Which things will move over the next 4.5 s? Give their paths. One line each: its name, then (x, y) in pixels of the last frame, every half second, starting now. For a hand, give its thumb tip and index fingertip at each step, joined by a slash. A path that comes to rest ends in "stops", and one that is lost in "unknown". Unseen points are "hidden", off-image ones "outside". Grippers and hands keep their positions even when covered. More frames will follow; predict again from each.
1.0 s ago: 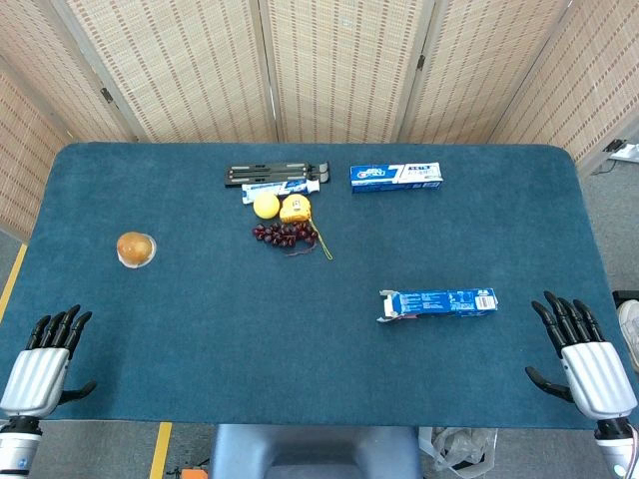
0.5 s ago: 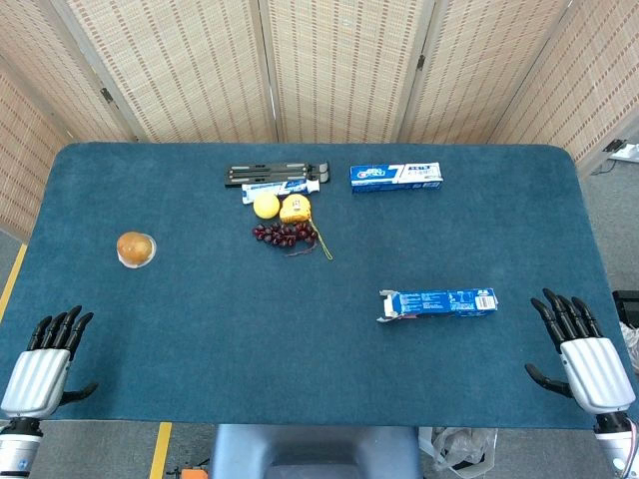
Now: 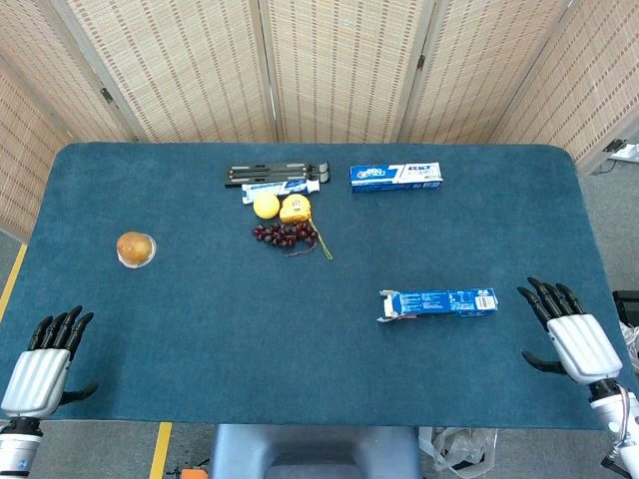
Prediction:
blue cookie box with torn end: (439, 303) (439, 303) (439, 303) (439, 301) (437, 294) (451, 276) (485, 255) (484, 261) (435, 273) (412, 298)
right robot hand: (522, 352)/(518, 288) (507, 332)/(498, 284) (495, 320)/(485, 283) (487, 313)/(480, 283) (482, 305)/(478, 277) (499, 282)/(491, 253) (534, 262)/(523, 232) (532, 270)/(522, 236) (490, 285)/(484, 250) (461, 310)/(458, 280)

